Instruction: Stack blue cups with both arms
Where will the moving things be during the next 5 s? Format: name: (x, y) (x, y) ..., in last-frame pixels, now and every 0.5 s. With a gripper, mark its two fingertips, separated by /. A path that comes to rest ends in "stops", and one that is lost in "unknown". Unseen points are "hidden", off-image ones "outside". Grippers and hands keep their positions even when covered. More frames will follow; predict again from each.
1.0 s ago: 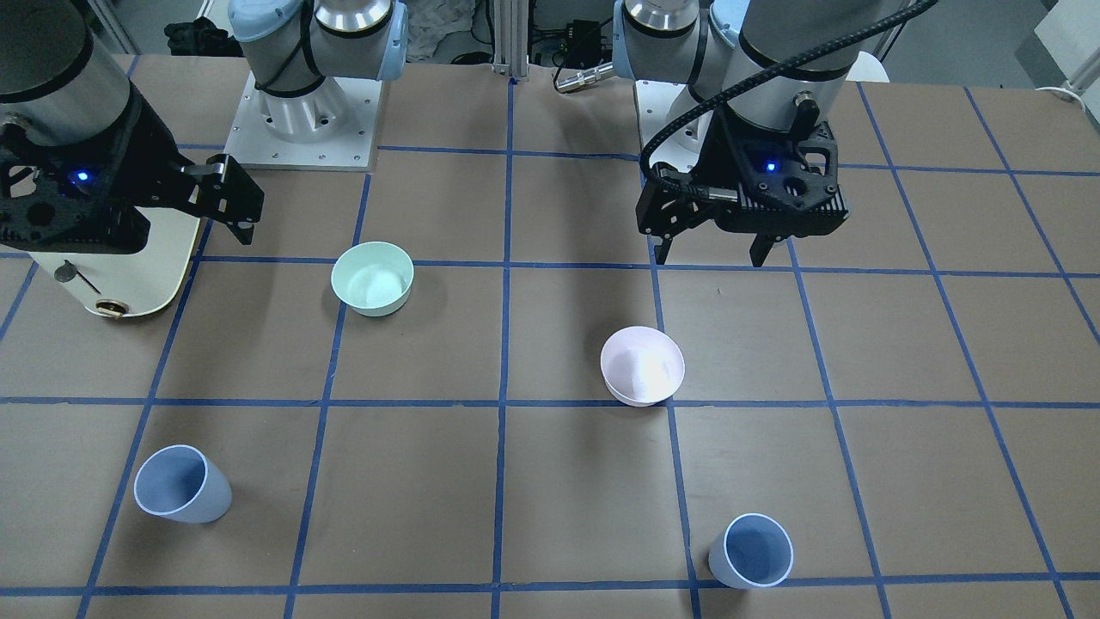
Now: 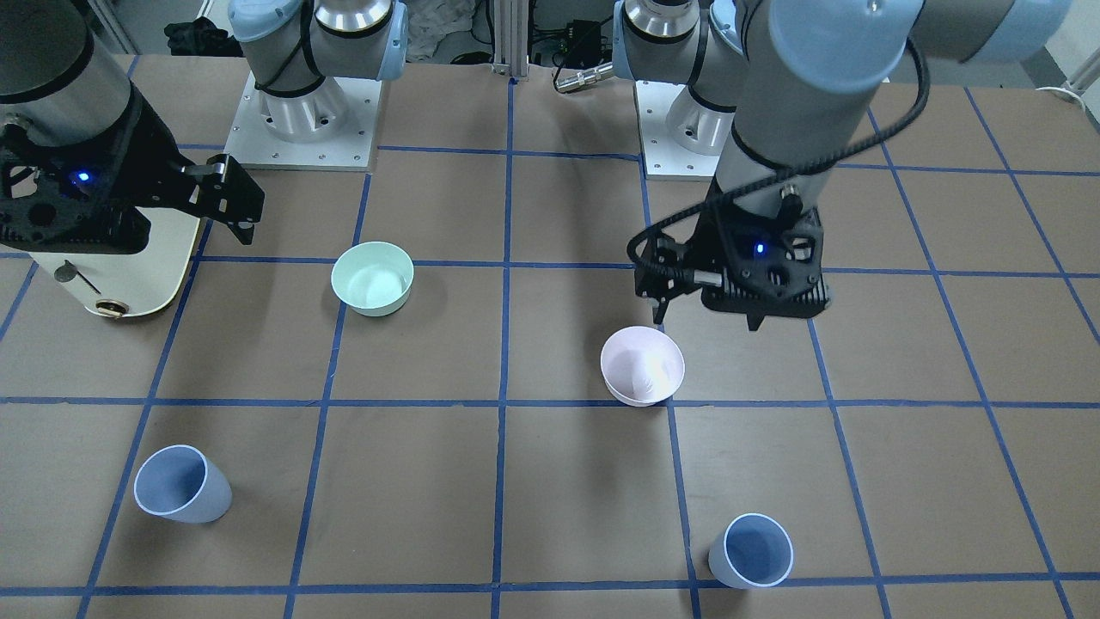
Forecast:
blue cup: (751, 552) (751, 552) (751, 552) (751, 552) (659, 505) (566, 454) (539, 426) (512, 397) stops
blue cup: (182, 485) (182, 485) (182, 485) (182, 485) (182, 485) (182, 485) (182, 485) (182, 485) (178, 482) (173, 479) (206, 458)
robot's left gripper: (745, 325)/(659, 320) (765, 490)/(684, 484) (757, 547)/(682, 540) (737, 555)/(699, 550) (667, 535)/(663, 535) (514, 420)/(510, 419) (489, 391)/(485, 390) (568, 363)/(503, 354) (728, 284)/(638, 276) (756, 259)/(672, 257) (782, 253)/(698, 250)
robot's right gripper: (247, 237)/(152, 235) (243, 245)/(147, 242) (221, 267)/(125, 263) (169, 325)/(72, 317) (113, 421)/(16, 418) (124, 476)/(36, 475) (150, 488)/(68, 487) (175, 484)/(99, 484) (192, 473)/(124, 472) (164, 477)/(150, 477) (152, 463)/(149, 463)

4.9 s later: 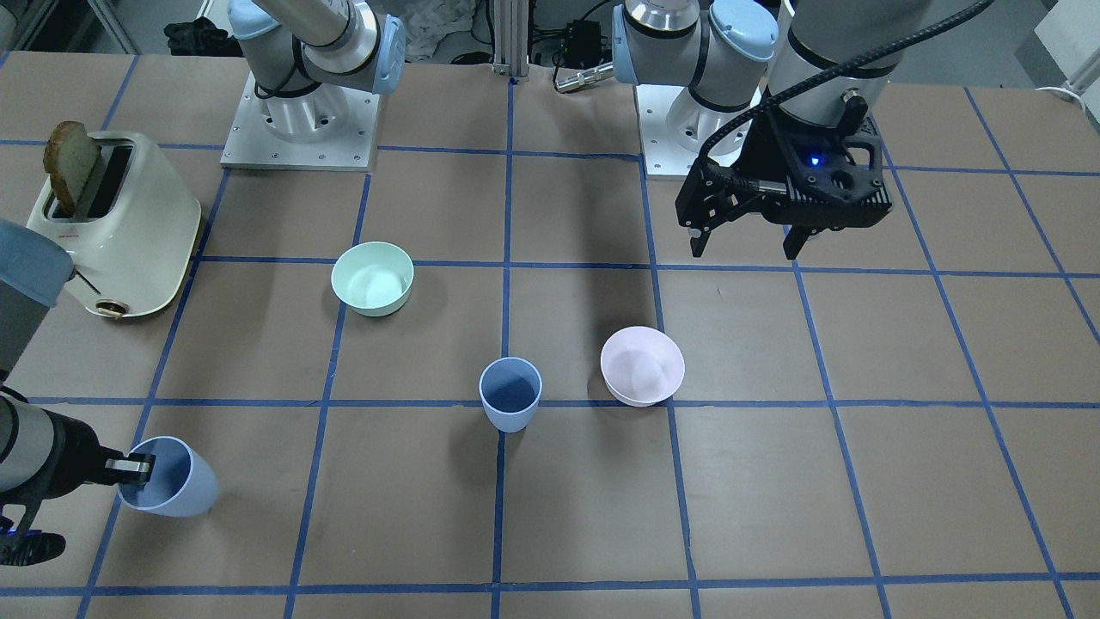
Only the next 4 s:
blue cup: (170, 476) (290, 416) (380, 379) (441, 365) (503, 351) (510, 358) (509, 369) stops
robot's right gripper: (146, 474)/(142, 474) (227, 414)/(224, 413) (410, 346)/(406, 345) (471, 323)/(467, 322) (480, 336)/(477, 335) (487, 349)/(483, 348) (492, 355)/(475, 349) (479, 355)/(410, 334) (341, 327)/(253, 317)

